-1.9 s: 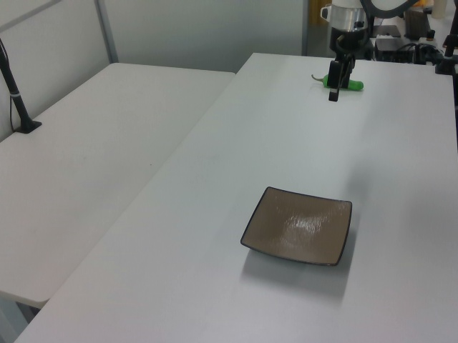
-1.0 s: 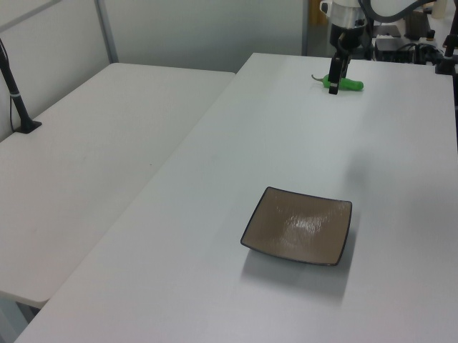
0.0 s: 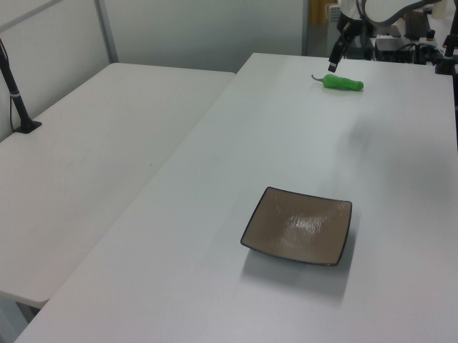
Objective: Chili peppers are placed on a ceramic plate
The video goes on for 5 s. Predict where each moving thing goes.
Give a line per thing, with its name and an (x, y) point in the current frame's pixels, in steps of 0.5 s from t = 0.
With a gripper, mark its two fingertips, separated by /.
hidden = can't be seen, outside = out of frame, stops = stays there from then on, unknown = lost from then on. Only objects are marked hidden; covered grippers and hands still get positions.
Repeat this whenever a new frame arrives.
green chili pepper: (341, 84) (341, 84) (341, 84) (341, 84) (341, 84) (341, 84) (342, 83) (341, 83) (339, 82) (334, 80) (325, 78)
gripper: (342, 56)/(332, 71) (348, 49)/(338, 65) (353, 50)/(341, 66) (352, 58)/(339, 72) (349, 64)/(335, 78) (346, 69)/(333, 83) (349, 74)/(336, 87) (342, 81)/(337, 86) (338, 80)/(333, 85) (335, 80)/(330, 85) (325, 78)/(320, 82)

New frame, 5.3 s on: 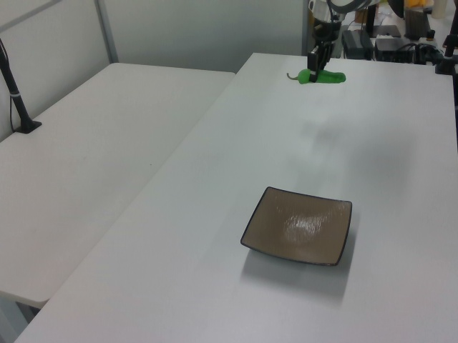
green chili pepper: (319, 76) (303, 93) (292, 121) (286, 161) (290, 205) (293, 230) stops
gripper: (319, 79)/(314, 83) (302, 97)/(297, 100) (291, 124)/(285, 127) (282, 163)/(276, 167) (289, 202)/(284, 208) (292, 199)/(281, 214) (299, 184)/(291, 202) (323, 141)/(321, 162) (342, 105)/(337, 126) (352, 91)/(347, 110) (353, 92)/(347, 108)

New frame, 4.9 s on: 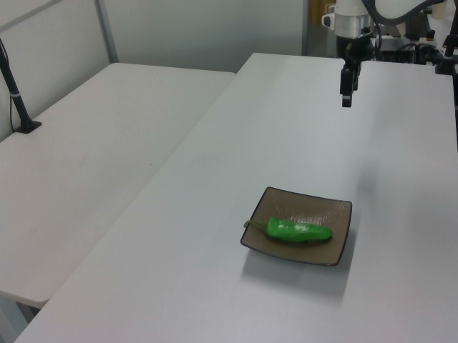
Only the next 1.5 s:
gripper: (353, 92)/(347, 108) (353, 93)/(347, 108) (349, 93)/(344, 108) (345, 91)/(337, 106)

